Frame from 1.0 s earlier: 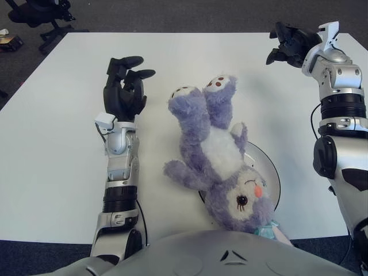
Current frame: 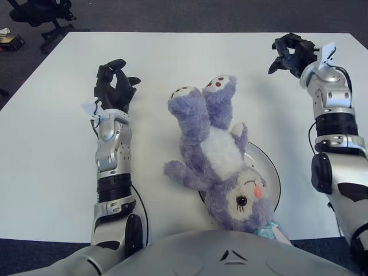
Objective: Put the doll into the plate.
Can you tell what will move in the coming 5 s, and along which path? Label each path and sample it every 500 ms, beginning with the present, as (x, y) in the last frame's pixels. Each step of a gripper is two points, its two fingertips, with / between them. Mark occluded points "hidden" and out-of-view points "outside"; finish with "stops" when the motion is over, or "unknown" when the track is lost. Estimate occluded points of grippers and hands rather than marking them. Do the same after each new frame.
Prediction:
left gripper: (118, 70)/(125, 63) (126, 71)/(134, 67) (133, 72)/(143, 71) (137, 73)/(147, 74) (140, 76)/(149, 76) (143, 76)/(150, 75) (146, 78)/(152, 76) (148, 79)/(154, 77) (150, 81)/(155, 79) (151, 82)/(156, 81) (151, 83)/(156, 82)
right gripper: (277, 41)/(273, 48) (275, 50)/(272, 53) (274, 58)/(271, 58) (275, 64)/(272, 62) (271, 75)/(268, 73) (271, 81)/(266, 79) (271, 84)/(266, 82) (270, 86)/(265, 85) (270, 89)/(265, 88) stops

